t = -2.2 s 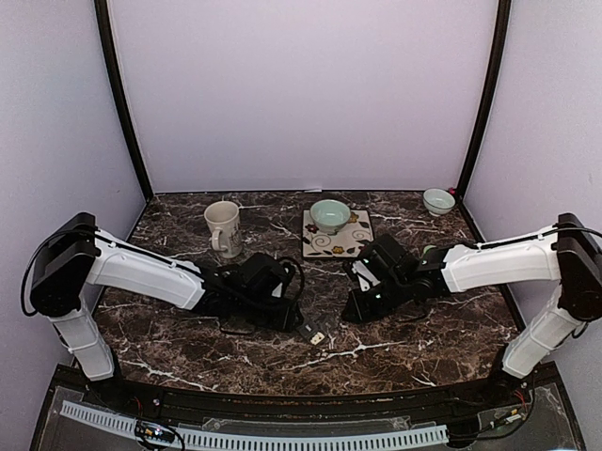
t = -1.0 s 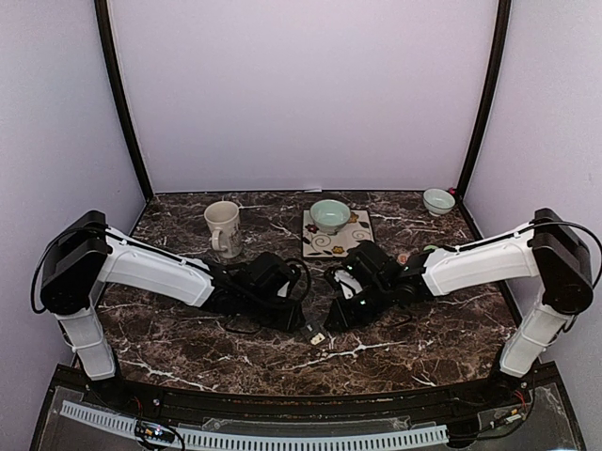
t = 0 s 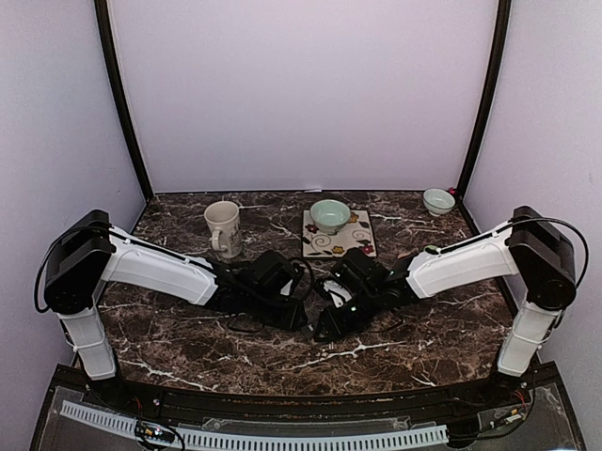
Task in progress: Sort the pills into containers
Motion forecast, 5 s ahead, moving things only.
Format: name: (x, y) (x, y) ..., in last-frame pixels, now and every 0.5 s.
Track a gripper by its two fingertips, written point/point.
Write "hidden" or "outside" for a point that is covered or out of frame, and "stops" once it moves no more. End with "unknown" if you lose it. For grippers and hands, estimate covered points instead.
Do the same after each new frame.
small grey pill organizer: (311, 330) (310, 330) (310, 329) (310, 328) (307, 330) (301, 332) (306, 322) stops
robot's left gripper: (293, 319)/(306, 322) (293, 319)/(305, 322) (294, 320)/(305, 322) (294, 320)/(305, 322) (282, 313)/(310, 318) (257, 320)/(285, 318) (251, 320)/(276, 317) (248, 320)/(274, 320) (255, 308)/(279, 310) (277, 296)/(282, 297) (283, 303)/(285, 303)
robot's right gripper: (315, 339)/(327, 336) (310, 341)/(322, 338) (310, 341)/(321, 339) (310, 342)/(320, 340) (305, 343)/(313, 342) (305, 343)/(312, 342) (314, 330)/(321, 331) (315, 319)/(327, 317) (332, 301)/(345, 297) (332, 326)/(332, 326) (320, 337)/(320, 337)

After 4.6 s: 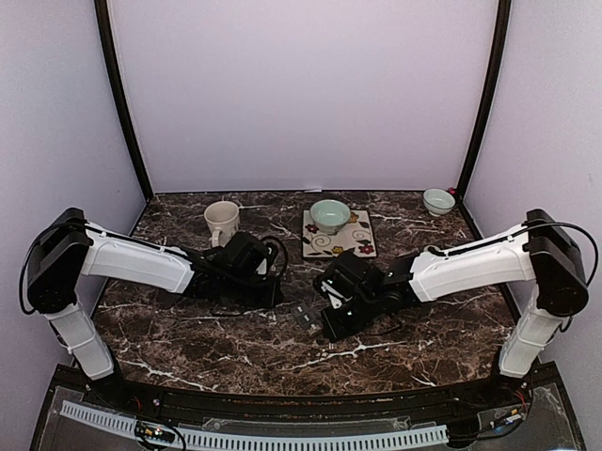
robot's left gripper: (279, 297)/(281, 297) (285, 304)/(287, 304) (290, 304)/(292, 304) (289, 306)/(291, 306) (284, 311)/(287, 311) (283, 312)/(285, 312) (283, 312)/(285, 312) (275, 309)/(281, 309) (262, 298)/(270, 298) (213, 234)/(235, 231) (166, 214)/(206, 213)
robot's right gripper: (325, 332)/(326, 332) (319, 336)/(319, 336) (319, 338)/(319, 338) (322, 332)/(322, 332) (324, 324)/(324, 324) (325, 317)/(325, 317) (326, 314)/(326, 313) (324, 313)/(328, 312) (331, 305)/(339, 304) (358, 236)/(379, 232) (456, 196)/(497, 206)

